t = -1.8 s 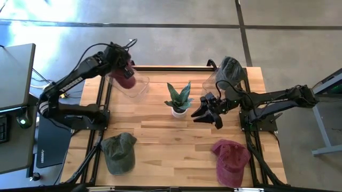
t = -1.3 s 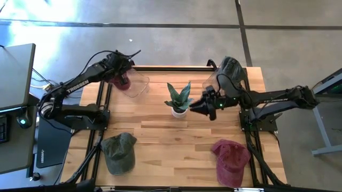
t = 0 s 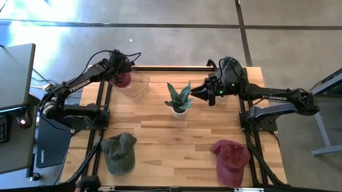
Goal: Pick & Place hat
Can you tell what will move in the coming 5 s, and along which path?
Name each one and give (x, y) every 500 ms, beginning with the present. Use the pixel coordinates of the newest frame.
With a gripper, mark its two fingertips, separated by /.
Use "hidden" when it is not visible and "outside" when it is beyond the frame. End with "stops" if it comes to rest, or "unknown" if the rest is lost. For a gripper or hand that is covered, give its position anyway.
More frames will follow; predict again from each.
dark green baseball cap: (119, 153) (119, 153) (119, 153) (119, 153) (119, 153) (119, 153) (119, 153) (119, 153) (121, 156) (128, 146) (143, 118)
robot's left gripper: (120, 62)/(120, 63) (111, 61)/(115, 68) (119, 56)/(125, 62) (135, 71)/(138, 79) (144, 93)/(144, 102) (127, 125)/(128, 132) (112, 134)/(118, 140) (117, 132)/(121, 137) (121, 140)/(121, 140) (127, 131)/(127, 131) (139, 130)/(139, 130)
robot's right gripper: (191, 94)/(190, 91) (193, 97)/(192, 94) (193, 99)/(193, 96) (198, 111)/(199, 109) (212, 133)/(213, 131) (214, 141)/(215, 139) (206, 134)/(207, 132) (206, 135)/(207, 132) (205, 133)/(206, 131) (202, 125)/(203, 123) (199, 122)/(200, 120)

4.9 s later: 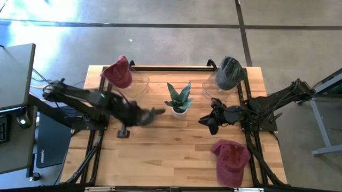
dark green baseball cap: (142, 116) (152, 134) (152, 137) (152, 137) (168, 143) (183, 150) (189, 146) (191, 140) (198, 139) (212, 147) (212, 103)
robot's left gripper: (137, 126)/(137, 126) (148, 149)/(148, 152) (147, 156)/(143, 164) (147, 145)/(144, 152) (148, 155)/(148, 155) (177, 145)/(177, 145) (194, 137)/(194, 137) (196, 136)/(196, 136) (193, 135)/(193, 135) (190, 128)/(189, 131) (185, 123)/(186, 126)
robot's right gripper: (199, 122)/(200, 120) (201, 129)/(201, 127) (207, 135)/(206, 132) (211, 134)/(211, 130) (213, 126)/(212, 122) (217, 127)/(215, 123) (213, 132)/(208, 121) (209, 130)/(201, 119) (207, 137)/(204, 135) (221, 137)/(220, 136) (224, 108)/(224, 108)

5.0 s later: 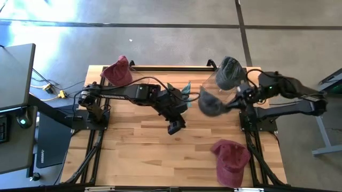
dark green baseball cap: (212, 103) (226, 88) (220, 82) (225, 78) (224, 78) (225, 77) (227, 76) (228, 75) (229, 74) stops
robot's left gripper: (185, 123)/(186, 126) (181, 96)/(182, 100) (169, 83)/(170, 86) (165, 78)/(165, 82) (173, 73)/(173, 77) (175, 71)/(176, 74) (174, 71)/(175, 75) (172, 73)/(173, 77) (171, 74)/(172, 77) (168, 72)/(168, 76) (165, 74)/(165, 77)
robot's right gripper: (224, 108)/(224, 108) (226, 78)/(226, 78) (225, 75)/(225, 75) (236, 74)/(236, 74) (234, 80)/(235, 79) (234, 74)/(241, 72) (220, 77)/(224, 75) (224, 71)/(224, 70) (227, 65)/(227, 65) (219, 102)/(219, 102) (238, 141)/(239, 138)

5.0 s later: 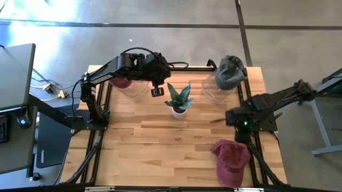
maroon baseball cap: (231, 162) (231, 162) (231, 162) (231, 162) (228, 151) (221, 135) (209, 141) (200, 140) (191, 139) stops
robot's left gripper: (165, 74)/(165, 77) (166, 76)/(166, 80) (168, 77)/(168, 81) (168, 77)/(169, 81) (172, 77)/(173, 80) (166, 84)/(166, 88) (160, 89)/(159, 93) (160, 90)/(159, 94) (159, 92)/(159, 96) (151, 92)/(151, 96) (150, 102)/(150, 106)
robot's right gripper: (238, 141)/(239, 138) (238, 150)/(241, 141) (235, 153)/(234, 143) (237, 155)/(237, 151) (238, 152)/(238, 151) (227, 128)/(227, 128) (225, 127)/(226, 127) (207, 134)/(208, 133) (197, 153)/(199, 150) (193, 144)/(196, 140) (199, 145)/(202, 142)

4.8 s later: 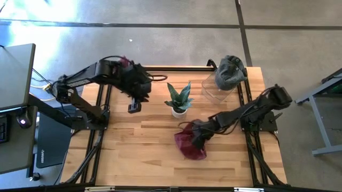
maroon baseball cap: (192, 139) (192, 141) (207, 140) (216, 140) (218, 140) (218, 139) (219, 136) (219, 134) (216, 136) (201, 141) (190, 131)
robot's left gripper: (149, 98)/(149, 101) (150, 104)/(150, 107) (150, 104)/(150, 107) (150, 104)/(150, 107) (150, 104)/(150, 107) (152, 103)/(151, 107) (151, 103)/(151, 107) (151, 103)/(151, 107) (153, 103)/(153, 107) (158, 109)/(157, 112) (172, 113)/(170, 117)
robot's right gripper: (196, 143)/(199, 139) (201, 144)/(201, 144) (217, 140)/(217, 140) (223, 140)/(229, 137) (208, 149)/(210, 147) (211, 143)/(211, 143) (214, 160)/(215, 154) (220, 160)/(218, 151) (219, 153)/(219, 150) (206, 150)/(206, 149) (190, 132)/(190, 132)

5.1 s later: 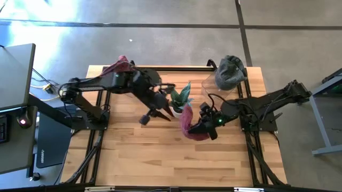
maroon baseball cap: (192, 124) (192, 132) (189, 138) (185, 142) (175, 143) (175, 136) (185, 126) (192, 121) (194, 121) (196, 122) (199, 126)
robot's left gripper: (173, 116)/(171, 120) (190, 123)/(181, 133) (192, 129)/(184, 140) (183, 144)/(180, 146) (174, 141)/(174, 141) (173, 127)/(173, 127) (189, 118)/(189, 118) (196, 116)/(196, 116) (192, 116)/(192, 116) (185, 120)/(182, 124) (196, 105)/(193, 112)
robot's right gripper: (189, 132)/(189, 132) (191, 137)/(191, 136) (191, 137)/(191, 136) (192, 138)/(192, 138) (195, 139)/(194, 136) (200, 137)/(200, 132) (216, 113)/(214, 107) (207, 112)/(205, 101) (208, 122)/(206, 119) (206, 119)/(206, 119) (203, 120)/(203, 120)

